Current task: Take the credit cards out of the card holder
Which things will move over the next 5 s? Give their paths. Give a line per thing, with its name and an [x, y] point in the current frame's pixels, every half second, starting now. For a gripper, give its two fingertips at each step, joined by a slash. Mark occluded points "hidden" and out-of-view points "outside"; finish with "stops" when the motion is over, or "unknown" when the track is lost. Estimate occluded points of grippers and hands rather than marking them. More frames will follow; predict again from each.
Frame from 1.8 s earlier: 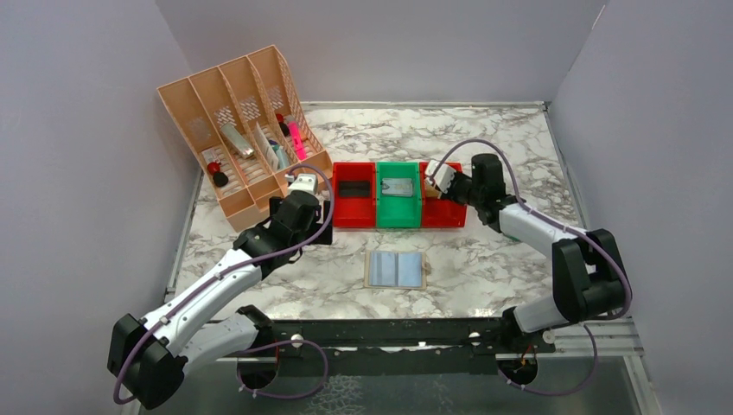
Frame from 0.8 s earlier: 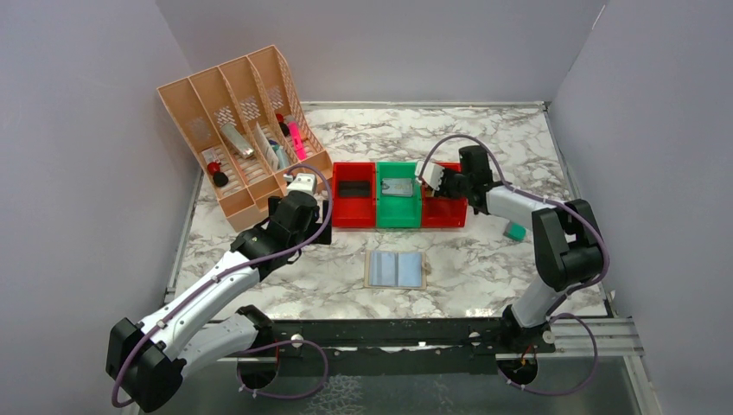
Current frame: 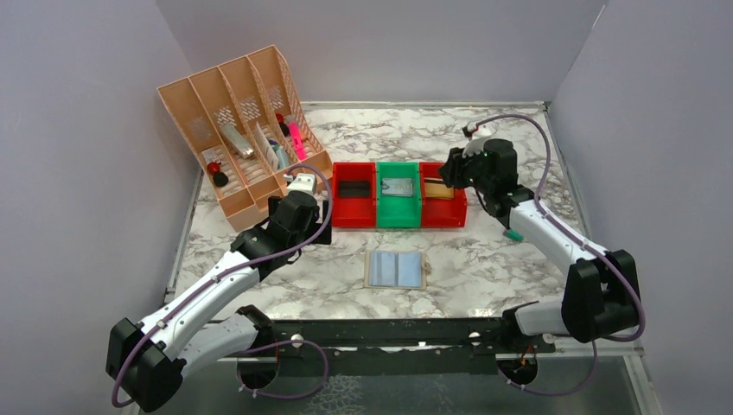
robot's right gripper: [438, 170]/[446, 168] [434, 201]/[437, 202] [429, 196]/[436, 196] [431, 200]/[439, 201] [431, 194]/[444, 195] [433, 183]/[449, 184] [382, 254]/[398, 250] [371, 264]/[389, 260] [375, 264]/[383, 262] stops

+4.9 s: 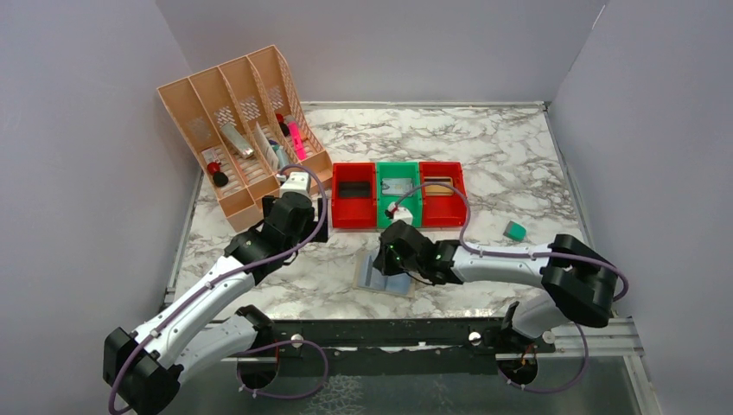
robot's right gripper: [376, 263]/[376, 263] [394, 271]/[394, 271] [400, 269]/[400, 269] [368, 257]/[368, 257] [392, 267]/[393, 267] [395, 251]/[400, 251] [378, 270]/[384, 269] [398, 266]/[407, 264] [363, 285]/[380, 276] [350, 293]/[365, 282] [359, 282]/[361, 281]

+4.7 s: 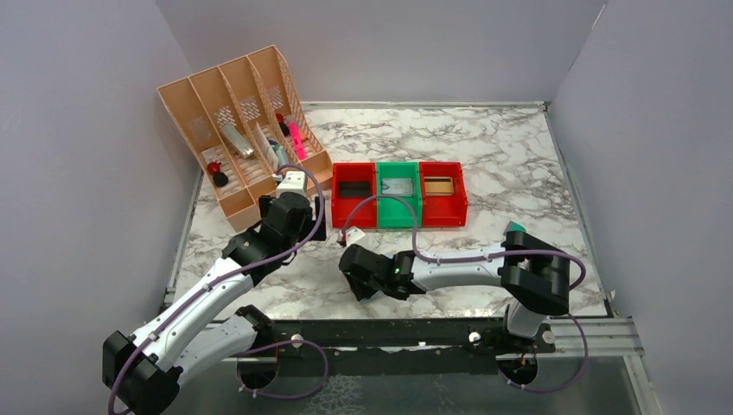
robot's left gripper: [285, 219]/[320, 220] [285, 219]/[320, 220] [285, 219]/[320, 220] [285, 219]/[320, 220] [285, 220]/[320, 221] [299, 223]/[333, 225] [337, 242]/[361, 242] [363, 252]/[378, 251] [357, 260]/[374, 258] [375, 266]/[389, 265] [381, 257]/[394, 256]
robot's right gripper: [353, 288]/[363, 281] [360, 281]/[360, 281] [359, 281]/[375, 272] [364, 284]/[373, 279] [367, 281]/[367, 281] [373, 272]/[373, 272] [374, 270]/[374, 270] [376, 270]/[376, 270] [379, 271]/[379, 271] [389, 261]/[399, 263] [410, 247]/[419, 248]

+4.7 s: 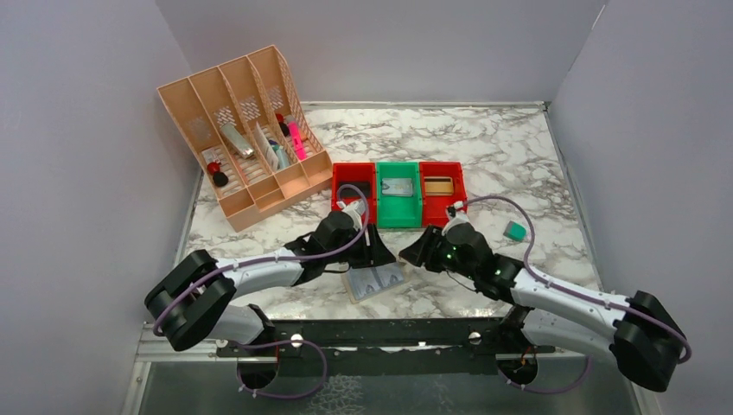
robot's left gripper: [382, 261]/[395, 259] [371, 255]/[386, 254] [360, 260]/[374, 259] [365, 266]/[380, 266] [372, 270]/[382, 270] [375, 274]/[384, 274] [378, 282]/[387, 282] [383, 283]/[391, 283] [385, 283]/[391, 283] [388, 283]/[388, 283] [384, 282]/[384, 282]
robot's right gripper: [401, 252]/[412, 255] [405, 254]/[412, 254] [380, 256]/[387, 254] [394, 268]/[400, 267] [402, 281]/[404, 282] [396, 272]/[398, 272] [399, 281]/[399, 281] [399, 281]/[400, 281] stops

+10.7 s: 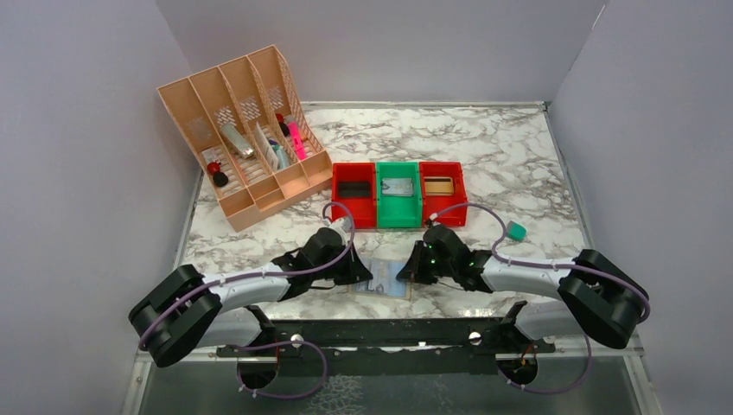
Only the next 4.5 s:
silver credit card: [380, 275] [378, 274] [378, 274] [377, 273] [373, 267] [367, 258] [364, 258] [364, 256] [366, 243] [366, 244]
robot's left gripper: [372, 276]/[372, 276] [373, 275]/[373, 275] [377, 277]/[381, 277] [382, 276]/[382, 276] [376, 270]/[376, 270] [365, 260]/[365, 260] [360, 261]/[360, 261] [364, 258]/[364, 258] [364, 246]/[364, 246] [364, 248]/[364, 248]
robot's right gripper: [399, 276]/[401, 276] [387, 267]/[390, 267] [391, 279]/[395, 279] [392, 278]/[395, 278] [400, 270]/[404, 270] [382, 269]/[387, 268] [385, 276]/[390, 276] [387, 264]/[393, 263] [399, 247]/[414, 246] [400, 241]/[414, 242]

